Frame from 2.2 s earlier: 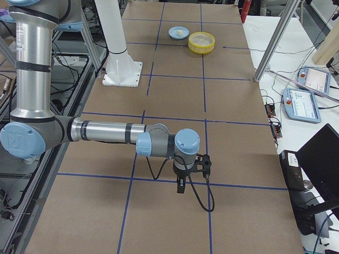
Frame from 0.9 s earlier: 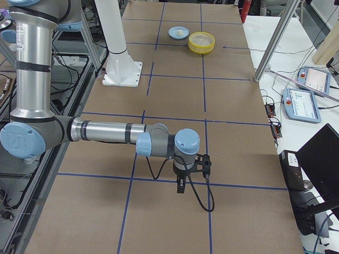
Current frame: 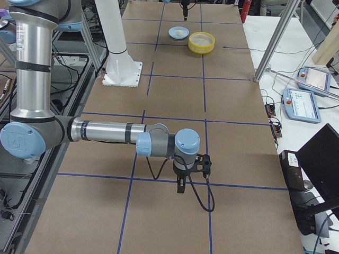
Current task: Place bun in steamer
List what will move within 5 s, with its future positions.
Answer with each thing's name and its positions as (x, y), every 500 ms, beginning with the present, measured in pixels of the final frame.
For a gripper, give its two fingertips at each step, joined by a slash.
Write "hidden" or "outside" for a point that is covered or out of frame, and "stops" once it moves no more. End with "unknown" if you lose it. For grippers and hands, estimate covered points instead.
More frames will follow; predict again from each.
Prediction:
white bun: (179, 33) (179, 33) (179, 33) (179, 33) (179, 33) (179, 33) (179, 32) (180, 31) (186, 23) (192, 18) (199, 16)
robot's left gripper: (183, 19)/(184, 24) (179, 28)/(179, 33) (179, 31)/(179, 37) (179, 31)/(179, 37) (179, 32)/(179, 37) (178, 33)/(179, 37) (179, 35)/(179, 36) (179, 35)/(179, 35) (182, 30)/(182, 30) (193, 18)/(193, 19) (198, 19)/(198, 20)

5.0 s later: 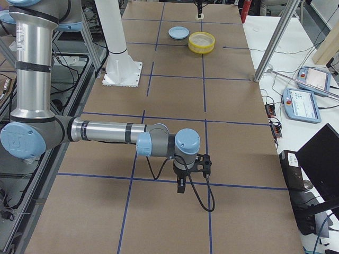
white bun: (199, 16) (200, 27) (200, 36) (201, 40) stops
robot's left gripper: (199, 20)/(199, 20) (199, 34)/(199, 34) (199, 41)/(199, 42) (200, 42)/(200, 44) (200, 39)/(201, 44) (201, 32)/(202, 37) (200, 13)/(199, 18) (194, 1)/(193, 6) outside/(192, 5) outside/(189, 2) outside/(187, 1)

